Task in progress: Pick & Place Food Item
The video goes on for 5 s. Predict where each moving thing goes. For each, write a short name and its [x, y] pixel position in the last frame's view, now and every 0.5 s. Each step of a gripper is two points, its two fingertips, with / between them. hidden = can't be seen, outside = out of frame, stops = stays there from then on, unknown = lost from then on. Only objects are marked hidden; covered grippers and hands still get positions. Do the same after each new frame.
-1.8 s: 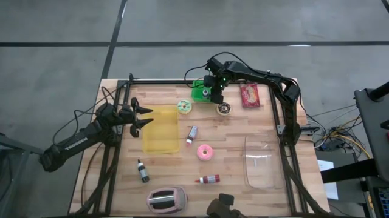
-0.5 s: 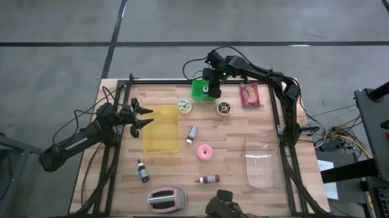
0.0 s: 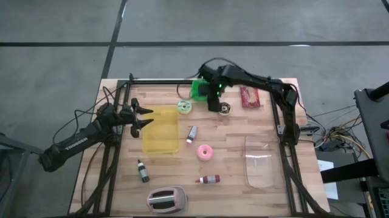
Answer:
robot's right gripper: [208, 105]/[208, 100] [209, 136]/[208, 131] [207, 172]/[205, 166] [208, 181]/[206, 175] [207, 185]/[204, 176] [203, 187]/[199, 178] [205, 184]/[202, 175] [211, 185]/[208, 176] [211, 185]/[209, 178] [210, 185]/[209, 181] [205, 172]/[205, 168]

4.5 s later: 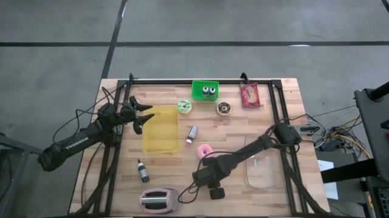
red sauce bottle: hidden hidden hidden [190, 116] [192, 107] [195, 100] [196, 96] stops
robot's left gripper: [153, 107]/[155, 115] [153, 107]/[154, 114] [151, 105]/[151, 114] [155, 100]/[154, 109] [180, 90]/[179, 99] [188, 86]/[188, 94] [191, 86]/[190, 93] [192, 87]/[192, 95] [192, 87]/[192, 95] [194, 89]/[193, 97] [195, 86]/[195, 93]
robot's right gripper: [210, 185]/[209, 181] [205, 172]/[205, 168] [194, 144]/[194, 141] [188, 117]/[188, 114] [190, 110]/[191, 107] [193, 102]/[194, 98] [195, 97]/[196, 94] stops

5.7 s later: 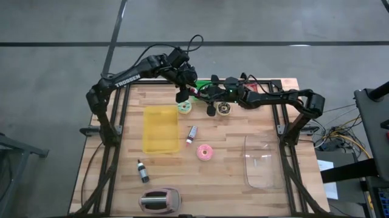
robot's left gripper: [196, 87]/[195, 95] [196, 88]/[196, 92] [197, 90]/[196, 94] [196, 91]/[195, 95] [196, 92]/[195, 96] [195, 91]/[194, 95] [197, 88]/[196, 92] [200, 84]/[200, 88] stops
robot's right gripper: [195, 96]/[195, 93] [195, 96]/[195, 93] [195, 96]/[195, 93] [195, 97]/[195, 93] [194, 98]/[195, 92] [196, 99]/[197, 91] [199, 99]/[202, 90] [215, 100]/[217, 91] [218, 102]/[220, 93] stops

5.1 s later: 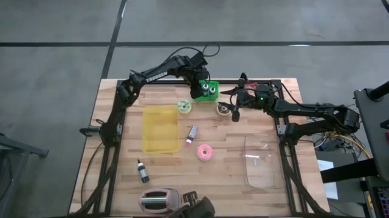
robot's left gripper: [198, 85]/[199, 88] [198, 86]/[199, 89] [197, 88]/[198, 91] [198, 90]/[199, 93] [198, 91]/[199, 94] [198, 90]/[199, 94] [198, 89]/[200, 94] [200, 86]/[201, 91] [201, 71]/[203, 77] [183, 74]/[184, 81] [162, 92]/[164, 99]
robot's right gripper: [218, 102]/[220, 93] [218, 102]/[220, 93] [218, 102]/[220, 92] [218, 101]/[220, 92] [218, 101]/[220, 92] [218, 101]/[220, 92] [218, 101]/[220, 92] [218, 102]/[220, 93] [218, 102]/[220, 93] [219, 105]/[220, 96] [212, 115]/[212, 106]

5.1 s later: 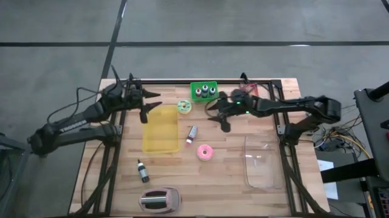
pink-capped bottle: [191, 135] [191, 135] [191, 135] [191, 135] [191, 135] [191, 134] [191, 134] [191, 133] [191, 123] [190, 114] [190, 105]
robot's right gripper: [207, 119]/[207, 111] [197, 133]/[195, 124] [197, 137]/[194, 130] [196, 137]/[192, 129] [195, 136]/[191, 129] [196, 137]/[192, 130] [195, 136]/[193, 131] [197, 136]/[196, 133] [198, 131]/[197, 129] [197, 118]/[196, 115] [194, 107]/[194, 104]

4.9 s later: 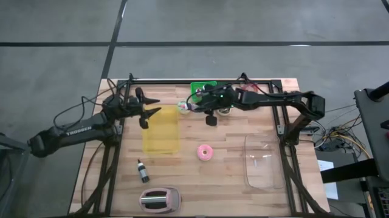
pink-capped bottle: [190, 107] [190, 100] [191, 94] [193, 92] [195, 90] [195, 89] [195, 89] [196, 88] [196, 88] [195, 90] [194, 92]
robot's left gripper: [160, 101]/[161, 108] [165, 97]/[165, 104] [178, 91]/[178, 98] [188, 86]/[188, 93] [191, 84]/[191, 91] [195, 82]/[194, 89] [195, 83]/[194, 90] [195, 85]/[195, 89] [195, 85]/[195, 89] [195, 87]/[194, 91] [195, 89]/[194, 93]
robot's right gripper: [195, 108]/[195, 106] [191, 102]/[192, 99] [192, 97]/[193, 94] [195, 93]/[196, 91] [196, 92]/[196, 90] [196, 92]/[196, 90] [196, 93]/[196, 90] [196, 92]/[196, 90] [196, 92]/[196, 90] [196, 95]/[196, 90] [195, 98]/[196, 91]

